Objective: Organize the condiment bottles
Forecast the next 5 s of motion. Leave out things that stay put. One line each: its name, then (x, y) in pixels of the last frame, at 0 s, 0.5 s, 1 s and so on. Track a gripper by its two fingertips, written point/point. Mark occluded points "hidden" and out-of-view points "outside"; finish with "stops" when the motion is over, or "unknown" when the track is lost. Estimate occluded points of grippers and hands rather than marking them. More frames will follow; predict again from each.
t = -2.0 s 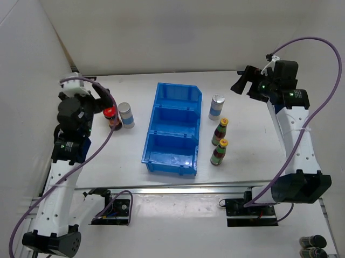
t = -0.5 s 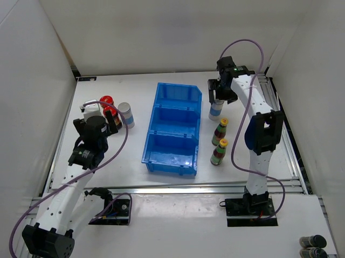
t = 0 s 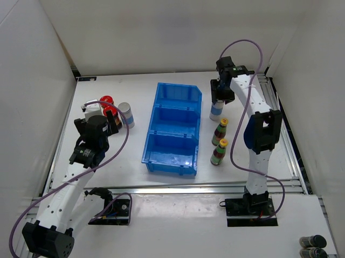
silver-capped shaker with blue label: (217, 109) (217, 110) (217, 110) (217, 110) (217, 107) (217, 99) (200, 81) (180, 93) (177, 95) (184, 95) (194, 97)
robot's right gripper: (215, 104)/(225, 103) (205, 76)/(212, 75) (206, 92)/(224, 89) (210, 108)/(227, 106) (212, 107)/(223, 106) (213, 100)/(225, 100) (195, 77)/(207, 76) (176, 91)/(186, 88) (168, 99)/(177, 95) (178, 98)/(188, 93) (190, 94)/(201, 91)

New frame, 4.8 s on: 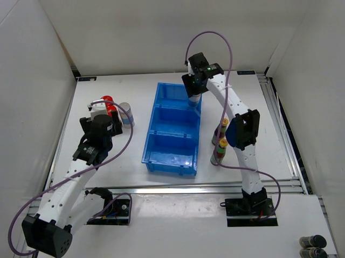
silver-capped shaker with blue label: (126, 115) (126, 115) (126, 115) (126, 115) (126, 115) (126, 115) (126, 115) (127, 115) (130, 114) (132, 93) (151, 77)
robot's left gripper: (94, 127)/(113, 123) (95, 127)/(115, 123) (98, 128)/(118, 124) (105, 104)/(125, 101) (121, 101)/(138, 97) (118, 105)/(135, 100) (117, 105)/(133, 101) (120, 109)/(134, 106) (124, 109)/(135, 106) (126, 88)/(138, 84) (143, 69)/(155, 65)
robot's right gripper: (189, 97)/(200, 93) (188, 99)/(198, 96) (185, 95)/(201, 91) (198, 63)/(219, 59) (199, 95)/(219, 92) (201, 105)/(220, 103) (202, 111)/(221, 108) (203, 113)/(222, 110) (206, 114)/(226, 112) (207, 117)/(227, 114) (213, 117)/(232, 114)

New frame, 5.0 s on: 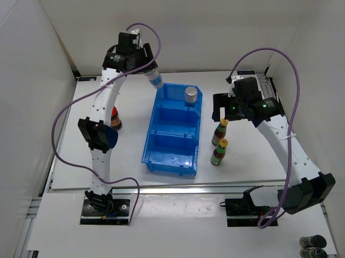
silver-capped shaker with blue label: (153, 76) (165, 90) (169, 94) (169, 95) (167, 97) stops
robot's left gripper: (145, 70)/(157, 66) (158, 83)/(170, 81) (164, 89)/(175, 88) (162, 89)/(175, 89) (160, 89)/(176, 88) (156, 78)/(173, 78) (153, 69)/(171, 69) (135, 58)/(155, 58) (132, 65)/(151, 64) (118, 87)/(137, 87) (112, 101)/(130, 100)
robot's right gripper: (213, 117)/(233, 115) (214, 118)/(234, 116) (218, 117)/(238, 115) (221, 116)/(242, 116) (221, 118)/(242, 118) (221, 121)/(241, 121) (221, 121)/(241, 121) (217, 120)/(237, 119) (216, 119)/(236, 119) (211, 122)/(229, 121) (211, 124)/(230, 124)

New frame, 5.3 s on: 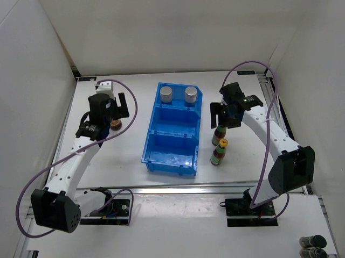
yellow-capped sauce bottle: (219, 132) (220, 132) (220, 128) (207, 114) (194, 116) (190, 118) stops
robot's left gripper: (106, 108)/(125, 106) (107, 114)/(126, 113) (106, 113)/(126, 112) (106, 113)/(126, 112) (107, 112)/(126, 110) (107, 113)/(126, 111) stops
robot's right gripper: (212, 127)/(228, 127) (217, 128)/(225, 128) (218, 121)/(227, 121) (203, 104)/(212, 102) (190, 111)/(198, 109) (185, 115)/(193, 113) (179, 109)/(197, 104) (207, 105)/(229, 101) (210, 136)/(230, 133) (208, 146)/(228, 144) (209, 148)/(225, 147)

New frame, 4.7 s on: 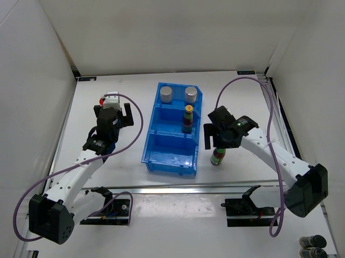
yellow-capped sauce bottle: (219, 153) (217, 153) (219, 152) (211, 129) (190, 117) (172, 113) (169, 115) (169, 117) stops
robot's left gripper: (109, 113)/(129, 112) (109, 113)/(129, 112) (109, 113)/(129, 112) (109, 113)/(129, 112) (109, 113)/(129, 112) (109, 113)/(129, 112) (109, 113)/(129, 112) (108, 113)/(127, 112) (97, 101)/(115, 94) (101, 115)/(116, 105) (102, 119)/(117, 111)
robot's right gripper: (208, 147)/(226, 146) (210, 148)/(225, 147) (215, 148)/(224, 147) (209, 121)/(219, 120) (181, 105)/(191, 102) (168, 107)/(177, 104) (163, 110)/(171, 107) (158, 109)/(173, 103) (168, 86)/(188, 78) (180, 115)/(199, 108) (196, 120)/(215, 112)

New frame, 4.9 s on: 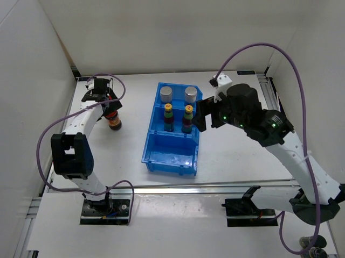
red-lidded sauce jar: (113, 118) (112, 118) (116, 107) (132, 99) (161, 125) (181, 143) (186, 147) stops
robot's left gripper: (101, 118)/(116, 109) (105, 119)/(117, 113) (106, 111)/(119, 105) (121, 93)/(135, 90) (157, 116)/(171, 122) (176, 136)/(189, 144) (181, 142)/(194, 149) (182, 131)/(199, 139) (112, 72)/(134, 68) (95, 97)/(111, 90) (96, 102)/(111, 95)
robot's right gripper: (192, 120)/(211, 111) (201, 122)/(221, 114) (204, 119)/(225, 111) (213, 114)/(237, 108) (221, 109)/(246, 105) (228, 105)/(253, 103) (234, 106)/(260, 105) (233, 109)/(258, 107) (230, 113)/(255, 110) (224, 117)/(247, 112) (224, 119)/(247, 114)

